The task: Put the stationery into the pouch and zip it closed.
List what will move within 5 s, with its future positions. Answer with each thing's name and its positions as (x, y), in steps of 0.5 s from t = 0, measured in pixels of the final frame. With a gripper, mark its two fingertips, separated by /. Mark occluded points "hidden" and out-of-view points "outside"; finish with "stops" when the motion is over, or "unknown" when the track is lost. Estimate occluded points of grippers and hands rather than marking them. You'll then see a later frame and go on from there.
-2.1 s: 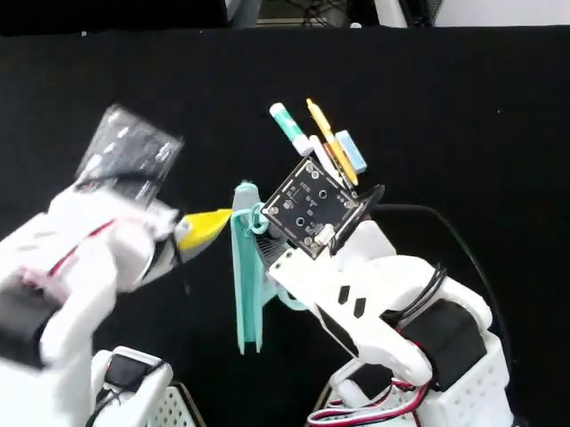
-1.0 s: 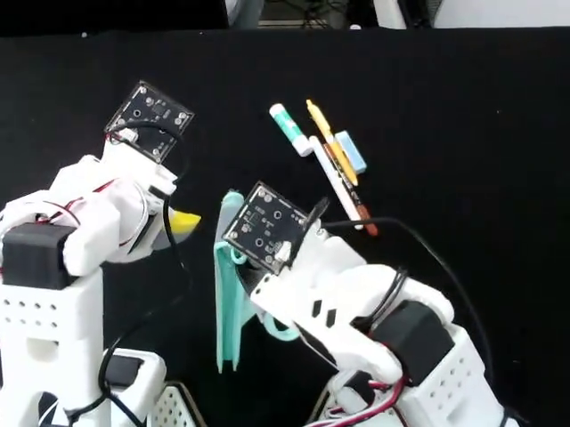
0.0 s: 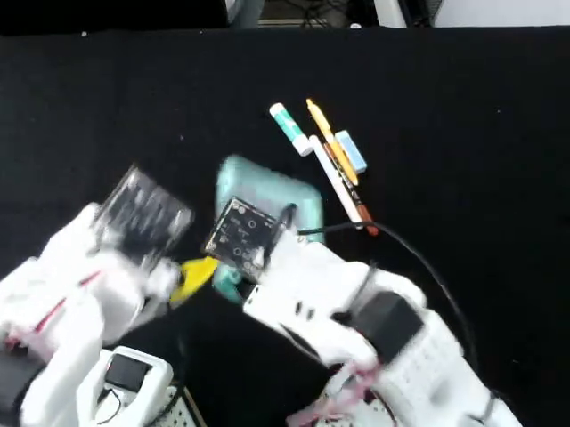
teal mesh zipper pouch: (267, 233) (287, 227) (289, 223) (290, 211) (286, 208) (277, 202) (269, 196) (258, 199) (246, 208) (234, 217) (230, 218)
green and white glue stick: (291, 129) (291, 129) (291, 127) (289, 120) (289, 118) (289, 116) stops
left gripper: (218, 258)/(215, 264) (223, 283)/(218, 287) (241, 271)/(236, 277) (255, 270)/(251, 277) (250, 267)/(246, 273) (233, 253)/(230, 257) (217, 239)/(213, 241) (200, 228)/(196, 228) (184, 219)/(178, 219) (167, 210)/(160, 209) (162, 201)/(155, 200)
right gripper: (233, 278)/(240, 271) (251, 289)/(257, 283) (260, 285)/(271, 276) (264, 277)/(281, 265) (263, 275)/(280, 264) (263, 273)/(275, 265) (263, 272)/(271, 266) (277, 259)/(284, 254) (302, 239)/(309, 234) (326, 218)/(334, 214) (335, 202)/(352, 195)

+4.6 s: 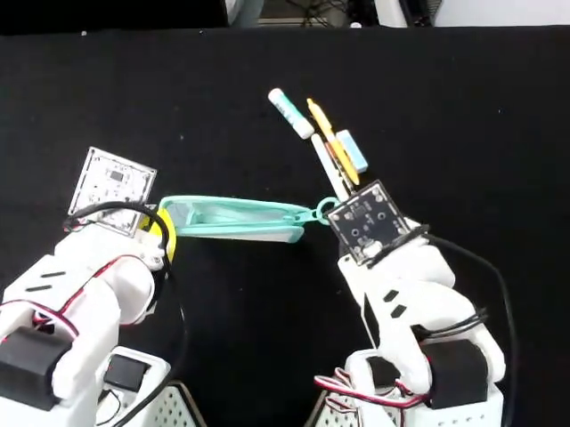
white pen: (337, 182) (337, 182) (337, 182) (334, 181) (331, 179) (327, 177) (362, 201) (374, 206) (371, 198) (367, 189) (374, 197)
brown and black marker: (350, 189) (350, 189) (350, 189) (348, 184) (345, 177) (342, 169) (381, 194) (396, 204) (393, 205) (391, 206) hidden
left gripper: (164, 208)/(157, 207) (162, 199)/(155, 199) (160, 190)/(153, 190) stops
right gripper: (331, 214)/(338, 210) (336, 199)/(355, 191) (341, 184)/(372, 172) (338, 177)/(371, 164) (330, 176)/(358, 162) (322, 175)/(346, 161) (355, 196)/(379, 182) (364, 198)/(386, 185) (357, 187)/(375, 177) (350, 176)/(363, 169) (356, 182)/(369, 175)

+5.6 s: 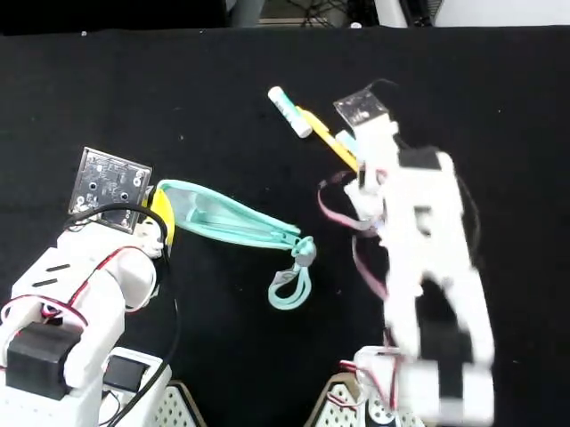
teal mesh zipper pouch: (228, 215) (230, 211) (232, 204) (242, 209) stops
white pen: (382, 206) (368, 199) (327, 164) (273, 125) (239, 130) (250, 164) (257, 197) (252, 214) stops
left gripper: (159, 187)/(152, 187) (162, 179)/(155, 179) (166, 166)/(159, 166) (181, 169)/(174, 168) (183, 165)/(176, 165) stops
right gripper: (362, 189)/(375, 182) (347, 169)/(367, 160) (314, 127)/(344, 115) (266, 81)/(303, 71) (220, 90)/(247, 80) (225, 135)/(248, 124) (239, 162)/(262, 145) (290, 144)/(321, 124) (361, 138)/(398, 122) (372, 175)/(407, 161) (373, 184)/(399, 172)

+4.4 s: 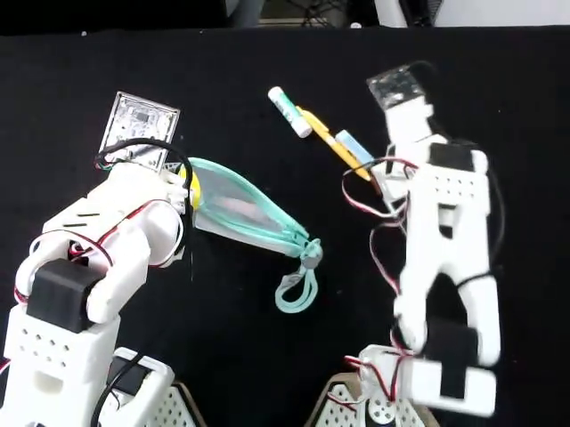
brown and black marker: (403, 225) hidden hidden hidden (408, 280) hidden hidden hidden hidden hidden (431, 239)
right gripper: (372, 173)/(409, 159) (373, 182)/(401, 170) (373, 191)/(393, 181) (389, 218)/(401, 211) (389, 246)/(401, 238) (404, 236)/(419, 228) (402, 227)/(426, 218) (410, 229)/(429, 221) (417, 231)/(431, 225) (432, 234)/(445, 229) (419, 208)/(440, 204)

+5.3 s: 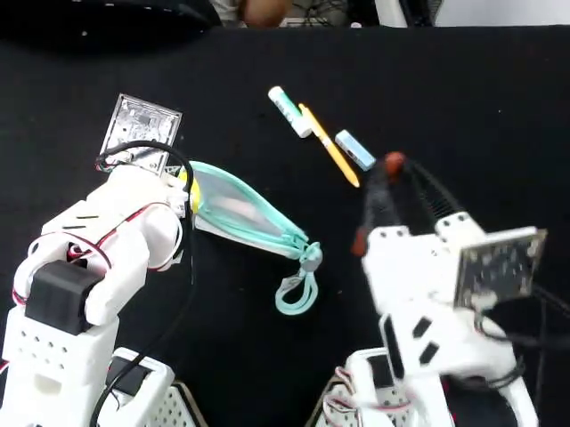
teal mesh zipper pouch: (245, 210) (245, 205) (245, 200) (243, 202) (244, 198) (244, 197) (244, 196) (244, 195) (244, 196) (244, 196) (232, 191)
brown and black marker: (377, 205) (333, 168) (288, 131) (263, 125) (268, 118) (254, 129) (249, 147) (254, 161) hidden hidden hidden
left gripper: (185, 168)/(178, 167) (188, 163)/(181, 161) (190, 157)/(183, 155) (195, 155)/(188, 153) (195, 153)/(188, 152) (194, 153)/(187, 151) (195, 153)/(187, 151) (195, 153)/(188, 151) (194, 153)/(187, 151) (190, 152)/(183, 151) (171, 149)/(164, 148)
right gripper: (377, 164)/(406, 159) (330, 121)/(359, 114) (284, 78)/(311, 68) (257, 60)/(283, 51) (259, 55)/(284, 46) (238, 71)/(262, 60) (228, 97)/(249, 86) (232, 122)/(252, 109) (265, 117)/(295, 100) (348, 85)/(386, 72) (336, 118)/(370, 105)

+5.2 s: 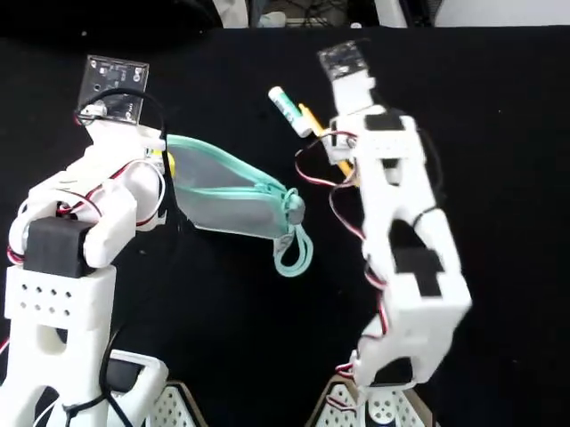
yellow pen: (330, 145) (330, 145) (328, 145) (348, 143) (415, 120) (442, 105) (424, 180) (421, 253) (415, 278) (413, 287) (408, 264)
green and white glue stick: (289, 112) (289, 112) (289, 112) (275, 118) stops
right gripper: (331, 132)/(363, 118) (313, 141)/(338, 127) (313, 134)/(327, 125) (336, 134)/(346, 127) (407, 116)/(418, 111) (434, 105)/(447, 101) (416, 176)/(429, 173) (413, 247)/(425, 243) (407, 272)/(419, 268) (396, 264)/(408, 259) (389, 237)/(402, 231)

